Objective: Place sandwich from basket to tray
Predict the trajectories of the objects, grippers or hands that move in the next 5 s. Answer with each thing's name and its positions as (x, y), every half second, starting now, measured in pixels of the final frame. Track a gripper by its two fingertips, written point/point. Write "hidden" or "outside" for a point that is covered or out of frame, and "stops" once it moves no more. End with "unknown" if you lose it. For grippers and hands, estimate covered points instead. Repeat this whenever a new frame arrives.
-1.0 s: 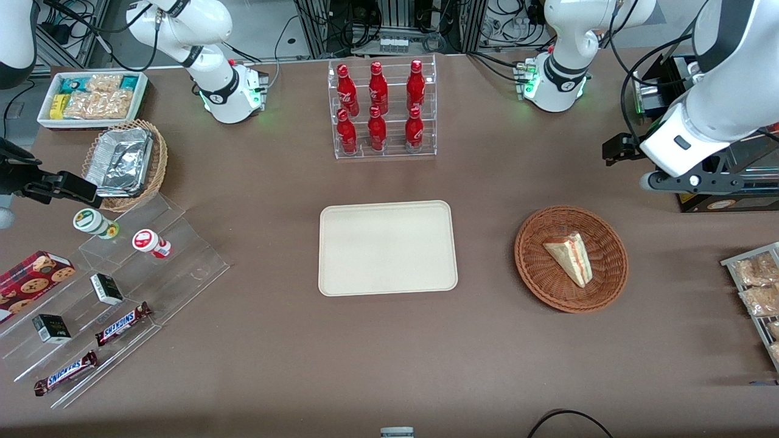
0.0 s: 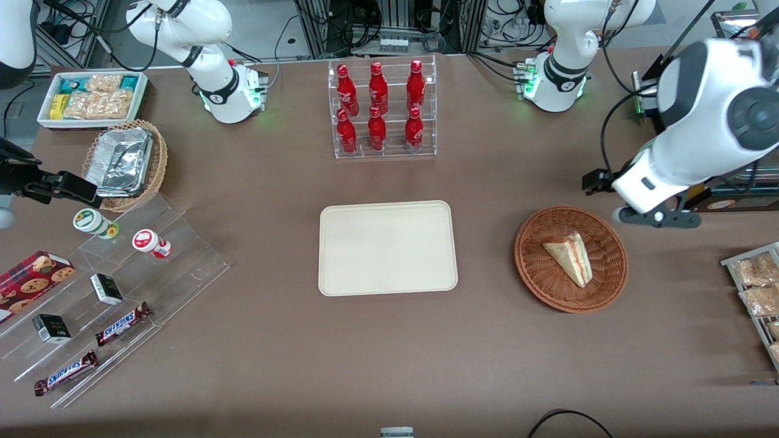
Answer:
triangular sandwich: (570, 258) (570, 258) (570, 258) (570, 258) (570, 258) (570, 258) (564, 258) (540, 258) (516, 258) (473, 254) (411, 249)
gripper: (589, 192)/(632, 195) (570, 215)/(609, 218) (574, 227)/(610, 226) (571, 241)/(601, 226) (567, 250)/(591, 229) (559, 253)/(584, 233) (561, 255)/(580, 240) (570, 247)/(578, 241) (544, 242)/(550, 241) (465, 234)/(471, 234) (405, 230)/(410, 229)

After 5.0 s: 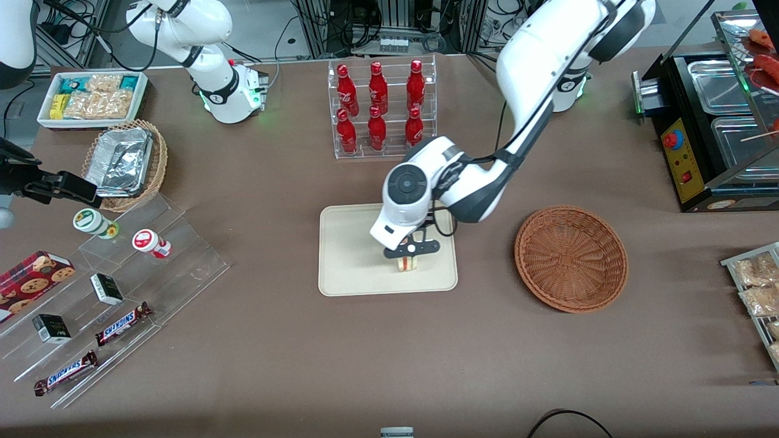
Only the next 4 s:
triangular sandwich: (407, 248) (394, 248) stops
gripper: (403, 231)/(408, 230) (387, 234)/(392, 233) (388, 236)/(393, 235) (378, 240)/(401, 234) (376, 245)/(410, 239) (415, 252)/(453, 244) (476, 257)/(517, 253) (507, 241)/(550, 242) (572, 213)/(618, 219)

